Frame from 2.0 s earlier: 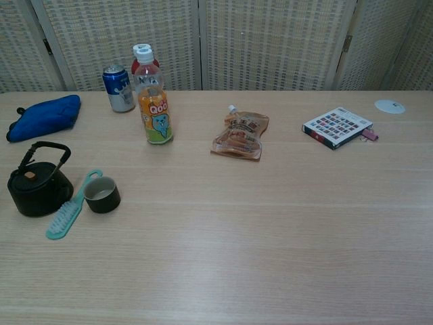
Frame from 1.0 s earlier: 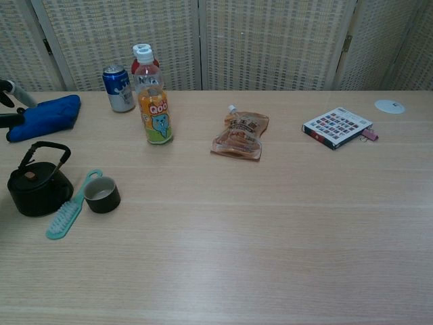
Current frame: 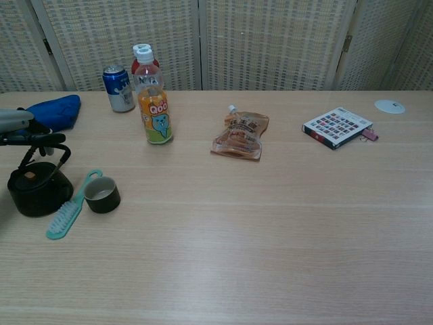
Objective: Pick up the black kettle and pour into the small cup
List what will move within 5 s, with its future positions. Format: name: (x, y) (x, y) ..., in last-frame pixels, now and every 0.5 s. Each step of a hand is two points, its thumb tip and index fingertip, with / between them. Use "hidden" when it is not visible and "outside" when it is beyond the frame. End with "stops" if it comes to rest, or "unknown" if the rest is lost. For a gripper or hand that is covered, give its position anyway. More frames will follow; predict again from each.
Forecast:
black kettle: (40, 183) (39, 184) (38, 185) (37, 190) (37, 190) (37, 190) (37, 191) (35, 193) (33, 195) (34, 197) (33, 199)
robot hand: (64, 138)/(50, 153) (65, 135)/(49, 153) (47, 123)/(36, 143) outside (5, 165)/(18, 138) (11, 216)/(27, 170) (9, 225)/(18, 187) (12, 235)/(20, 198) (12, 242)/(16, 204) (10, 250)/(9, 214) (12, 252)/(4, 219)

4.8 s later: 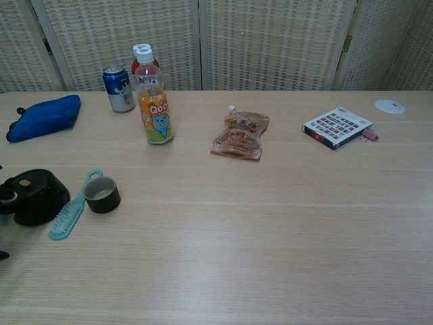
black kettle: (33, 198) (32, 201) (31, 202) (22, 203) (16, 195) (19, 180) (32, 171) (48, 165) (46, 160) (46, 157) (52, 155)
robot hand: (9, 255)/(4, 221) (17, 247)/(3, 217) (31, 218)/(9, 208) (37, 178)/(11, 189) (34, 158)/(6, 169) (35, 144)/(7, 152) (52, 136)/(24, 142) (70, 136)/(40, 138) (75, 137)/(45, 137) (79, 138)/(50, 137) (87, 139)/(57, 138)

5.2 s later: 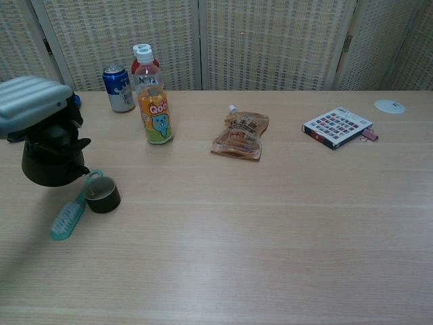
black kettle: (54, 154) (47, 151) (44, 149) (41, 147) (40, 147) (38, 146) (41, 147) (47, 152) (58, 151) (54, 145) (37, 147)
robot hand: (90, 140)/(60, 139) (86, 139)/(56, 137) (84, 138)/(54, 136) (82, 139)/(53, 136) (82, 139)/(52, 136) (81, 139)/(51, 136) (85, 140)/(55, 137) (87, 138)/(58, 136) (89, 117)/(60, 121) (76, 97)/(53, 105) (64, 97)/(39, 106)

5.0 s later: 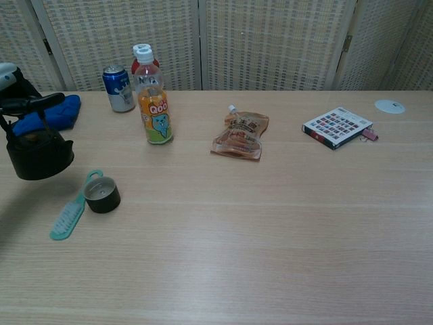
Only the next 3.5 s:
black kettle: (37, 147) (37, 154) (37, 165) (34, 168) (34, 168) (36, 166) (39, 165) (40, 167)
robot hand: (64, 97)/(39, 106) (55, 107)/(30, 117) (55, 123)/(19, 137) (58, 131)/(25, 147) (55, 122)/(33, 146) (48, 112)/(37, 130) (34, 107)/(34, 87) (20, 123)/(12, 85)

